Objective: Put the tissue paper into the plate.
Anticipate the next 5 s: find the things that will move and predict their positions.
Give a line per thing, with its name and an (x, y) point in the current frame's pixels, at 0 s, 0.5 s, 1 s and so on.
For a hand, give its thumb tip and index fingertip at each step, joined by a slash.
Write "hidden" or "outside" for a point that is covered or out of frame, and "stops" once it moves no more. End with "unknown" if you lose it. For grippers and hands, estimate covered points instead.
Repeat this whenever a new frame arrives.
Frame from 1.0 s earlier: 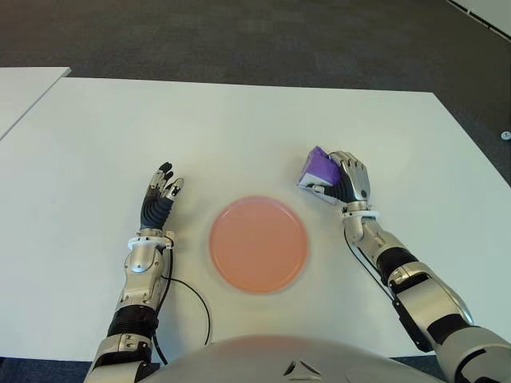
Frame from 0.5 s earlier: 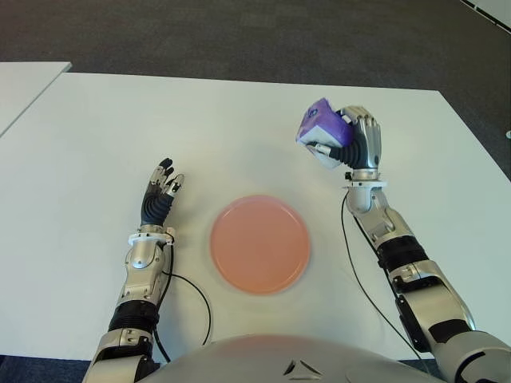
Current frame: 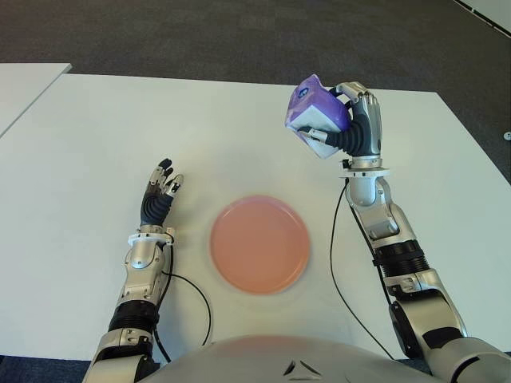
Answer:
purple tissue pack: (318, 117) (287, 140) (267, 196) (269, 215) (270, 220) (271, 226) (268, 236) stops
right robot hand: (299, 131)/(330, 93) (271, 160)/(295, 115) (256, 218)/(264, 168) (258, 235)/(261, 188) (259, 239)/(260, 195) (259, 244)/(259, 201) (262, 257)/(247, 209) (259, 263)/(236, 206) (266, 241)/(246, 185) (275, 216)/(260, 159) (285, 191)/(274, 134)

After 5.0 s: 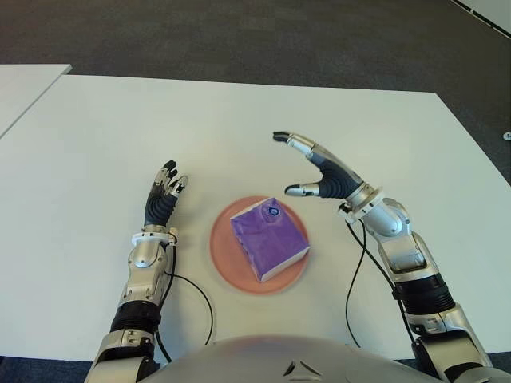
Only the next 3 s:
right robot hand: (285, 191)/(274, 134) (309, 168)/(308, 113) (332, 144)/(342, 92) (335, 161)/(347, 116) (334, 168)/(346, 125) (334, 170)/(347, 131) (323, 168)/(341, 145)

